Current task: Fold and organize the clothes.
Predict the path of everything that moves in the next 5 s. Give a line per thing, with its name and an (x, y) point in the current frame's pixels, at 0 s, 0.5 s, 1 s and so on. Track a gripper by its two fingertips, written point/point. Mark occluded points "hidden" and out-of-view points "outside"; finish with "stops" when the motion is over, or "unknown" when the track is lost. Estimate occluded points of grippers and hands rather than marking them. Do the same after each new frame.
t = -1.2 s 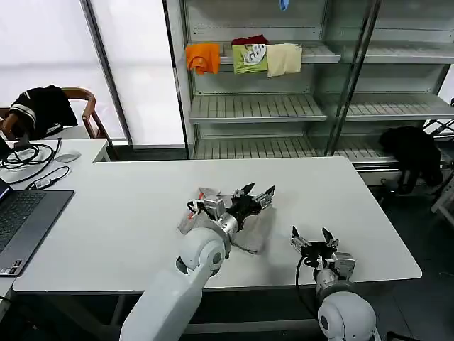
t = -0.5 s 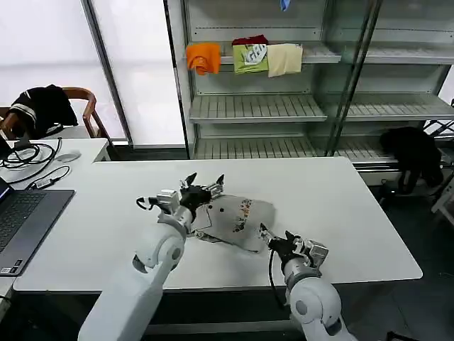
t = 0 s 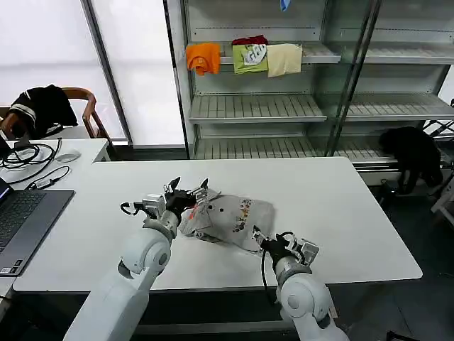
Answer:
folded gray polo shirt: (228, 220) (228, 220) (238, 219) (250, 216) (251, 216) (251, 216) (253, 218) (256, 220) stops
robot's left gripper: (184, 178)/(208, 179) (171, 179)/(195, 180) (161, 181)/(186, 181) (161, 184)/(185, 184) (163, 187)/(187, 186) (165, 190)/(189, 190) (167, 193)/(190, 193) (167, 194)/(190, 194) (166, 194)/(190, 193) (160, 194)/(184, 191) (157, 195)/(181, 192)
robot's right gripper: (258, 225)/(272, 229) (260, 230)/(260, 230) (271, 219)/(271, 219) (280, 203)/(303, 204) (282, 210)/(306, 208) (287, 224)/(287, 224) (284, 231)/(284, 231) (277, 230)/(301, 230) (272, 224)/(298, 223) (292, 209)/(319, 208) (306, 204)/(334, 203)

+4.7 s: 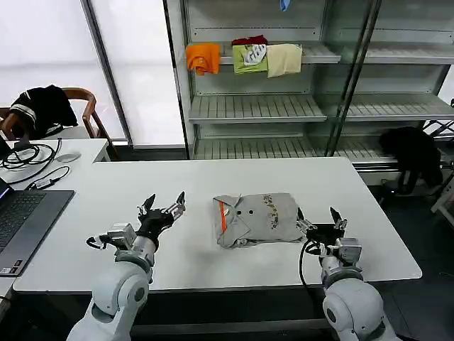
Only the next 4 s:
robot's left gripper: (159, 195)/(183, 192) (157, 196)/(182, 193) (157, 194)/(181, 191) (159, 193)/(184, 190) (160, 194)/(185, 191) (160, 196)/(184, 193) (163, 195)/(189, 194) (167, 195)/(193, 195) (162, 193)/(188, 193)
robot's right gripper: (298, 206)/(326, 205) (308, 202)/(336, 202) (314, 201)/(343, 201) (317, 201)/(345, 201) (316, 202)/(345, 202) (316, 204)/(344, 205) (317, 204)/(345, 205) (318, 204)/(347, 204) (320, 202)/(349, 203)

